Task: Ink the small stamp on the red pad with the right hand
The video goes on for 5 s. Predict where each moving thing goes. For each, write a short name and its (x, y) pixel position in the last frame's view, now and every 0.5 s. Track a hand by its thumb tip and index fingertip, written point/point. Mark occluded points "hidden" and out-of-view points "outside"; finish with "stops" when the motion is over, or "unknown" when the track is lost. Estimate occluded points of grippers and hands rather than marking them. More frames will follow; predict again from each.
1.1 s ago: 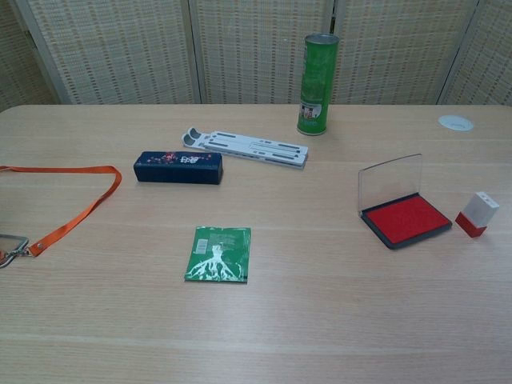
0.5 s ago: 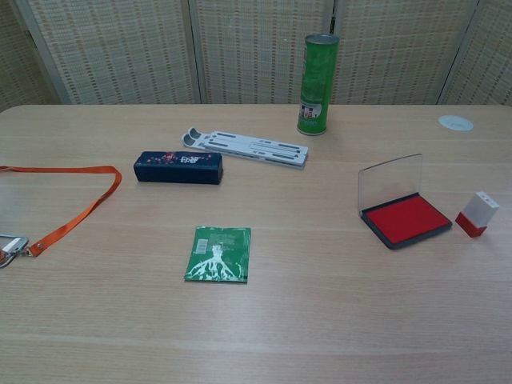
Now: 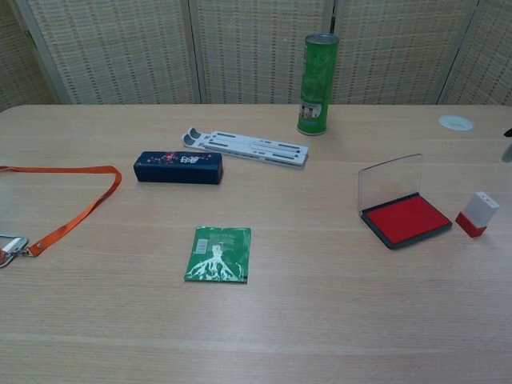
small white and red stamp: (477, 214) (477, 214) (477, 214) (477, 214) (476, 214) (474, 212) (466, 201) (434, 199) (418, 202) stops
right robot hand: (510, 196)/(506, 159) (506, 210)/(465, 176) (499, 211)/(466, 186) (492, 211)/(467, 193) (492, 211)/(469, 196) (489, 209)/(468, 196) (482, 198)/(461, 184) (449, 195)/(431, 183) (430, 198)/(413, 187) (424, 202)/(407, 192) (425, 198)/(408, 187)

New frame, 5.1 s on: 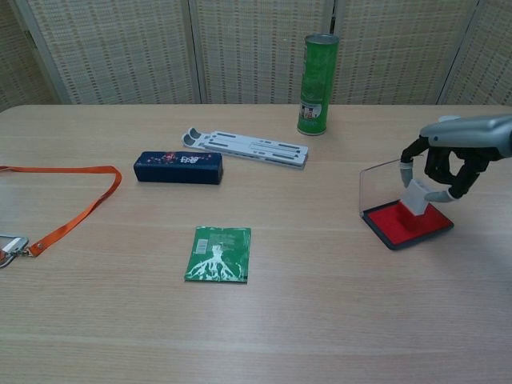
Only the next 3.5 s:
small white and red stamp: (414, 202) (438, 221) (432, 258) (429, 258) (434, 256) stops
right robot hand: (426, 197)/(408, 186) (454, 217)/(427, 203) (447, 256)/(421, 242) (445, 256)/(418, 242) (456, 256)/(412, 230) (486, 226)/(415, 165) (510, 170)/(450, 110) outside

